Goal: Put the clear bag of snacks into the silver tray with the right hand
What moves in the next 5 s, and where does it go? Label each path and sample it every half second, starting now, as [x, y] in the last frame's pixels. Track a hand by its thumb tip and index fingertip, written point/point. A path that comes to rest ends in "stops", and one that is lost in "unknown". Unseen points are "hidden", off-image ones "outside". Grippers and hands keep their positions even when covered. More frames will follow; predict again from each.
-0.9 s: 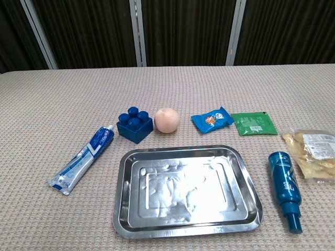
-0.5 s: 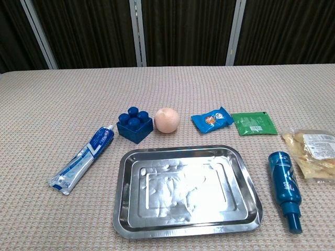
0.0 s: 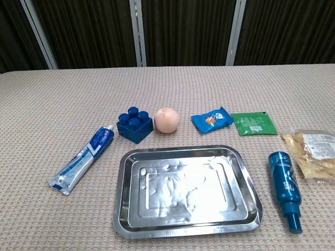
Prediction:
clear bag of snacks: [316, 154] [316, 154] [316, 154] [316, 154] [316, 155] [322, 153] [315, 145] [255, 146] [210, 171] [200, 183] [197, 188]
right robot hand: outside outside [314, 169]/[273, 112] [323, 175]/[282, 120] [326, 178]/[292, 137] [324, 172]/[301, 144] [310, 159]/[293, 135] [252, 159]/[228, 133] [208, 182]/[177, 151] [224, 164]/[178, 114] [279, 134]/[237, 73]

